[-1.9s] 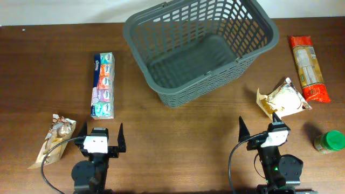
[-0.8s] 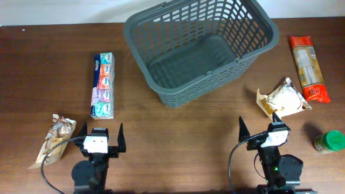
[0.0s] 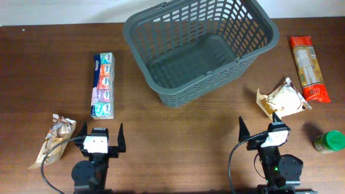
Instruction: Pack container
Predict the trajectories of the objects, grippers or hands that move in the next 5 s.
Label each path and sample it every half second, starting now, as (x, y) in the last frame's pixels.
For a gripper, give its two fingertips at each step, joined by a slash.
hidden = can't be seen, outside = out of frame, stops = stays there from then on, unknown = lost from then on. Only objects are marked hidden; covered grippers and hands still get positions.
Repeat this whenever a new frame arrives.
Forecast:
robot's left gripper: (90, 124)/(120, 124) (93, 123)/(122, 125) (93, 115)/(123, 118) (108, 110)/(136, 122) (116, 58)/(146, 78) (177, 79)/(199, 107) (176, 95)/(198, 121) (181, 102)/(201, 123) (188, 106)/(188, 106) (187, 97)/(187, 97) (187, 97)/(187, 97)
robot's right gripper: (242, 118)/(270, 114) (242, 118)/(270, 114) (241, 117)/(267, 114) (254, 117)/(287, 112) (266, 71)/(304, 66) (267, 42)/(306, 33) (259, 4)/outside (239, 15)/(265, 10) (255, 24)/(255, 24) (265, 31)/(265, 31) (263, 33)/(263, 33)

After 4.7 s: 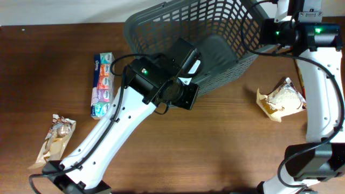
grey plastic basket: (201, 49) (201, 49) (202, 48) (205, 46) (210, 44) (211, 44) (211, 44) (212, 44) (212, 44) (214, 43) (215, 43)
robot's left gripper: (187, 97)/(187, 97) (187, 97)/(187, 97) (184, 95)/(184, 95) (166, 91)/(166, 91) (152, 82)/(152, 82) (146, 88)/(146, 88) (169, 94)/(169, 94) (176, 90)/(176, 90) (179, 86)/(179, 86) (174, 83)/(174, 83) (171, 82)/(171, 82)
robot's right gripper: (265, 31)/(265, 31) (262, 34)/(262, 34) (260, 37)/(260, 37) (260, 43)/(260, 43) (260, 49)/(260, 49) stops

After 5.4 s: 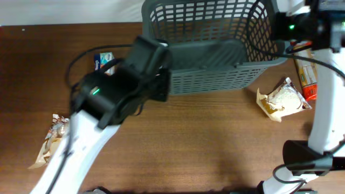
grey plastic basket: (215, 43) (215, 43) (215, 43) (215, 43) (215, 43) (210, 43) (201, 43) (194, 43) (192, 43) stops
robot's left gripper: (157, 79)/(157, 79) (100, 80)/(102, 79) (97, 79)/(97, 79) stops
robot's right gripper: (278, 25)/(278, 25) outside (316, 26)/(316, 26) (295, 23)/(295, 23) (287, 26)/(287, 26) (283, 26)/(283, 26) (269, 26)/(269, 26) (262, 27)/(262, 27) (261, 27)/(261, 27) (261, 31)/(261, 31) (258, 33)/(258, 33)

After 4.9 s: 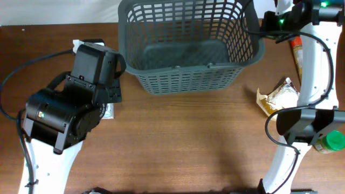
robot's left gripper: (100, 79)/(100, 79) (100, 79)/(100, 79) (99, 81)/(99, 81) (93, 79)/(93, 79) (54, 83)/(95, 76) (45, 86)/(86, 77) (47, 87)/(88, 78) (51, 87)/(92, 78) (54, 87)/(94, 78) stops
robot's right gripper: (258, 32)/(258, 32) (258, 36)/(258, 36) (259, 35)/(259, 35) (316, 45)/(316, 45) (321, 33)/outside (325, 77)/outside outside (337, 119)/outside (338, 121)/outside (334, 123)/outside (340, 134)/outside

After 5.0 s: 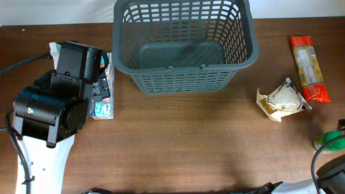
robot's right gripper: (340, 134)/outside (333, 126)/(344, 152) (327, 129)/(338, 154) (325, 128)/(337, 153) (325, 128)/(338, 153) (322, 129)/(335, 154) (323, 129)/(335, 154) (323, 128)/(336, 152) (317, 131)/(330, 155) (317, 131)/(330, 155) (319, 135)/(327, 150)

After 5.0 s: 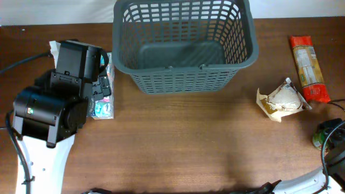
jar with green lid: (327, 140) (338, 116) hidden hidden hidden hidden hidden hidden hidden hidden hidden
robot's left gripper: (55, 86)/(95, 78) (55, 86)/(95, 77) (56, 85)/(95, 77) (55, 90)/(95, 83) (56, 90)/(96, 83) (57, 91)/(97, 84) (57, 93)/(97, 86) stops
robot's right gripper: (319, 135)/(327, 150) (331, 109)/(339, 124) (284, 1)/(303, 4) (195, 27)/(210, 25) (197, 44)/(213, 42) (200, 57)/(215, 55) (202, 64)/(218, 63) (203, 69)/(218, 68) (203, 70)/(218, 69) (203, 70)/(218, 69) (199, 70)/(223, 69)

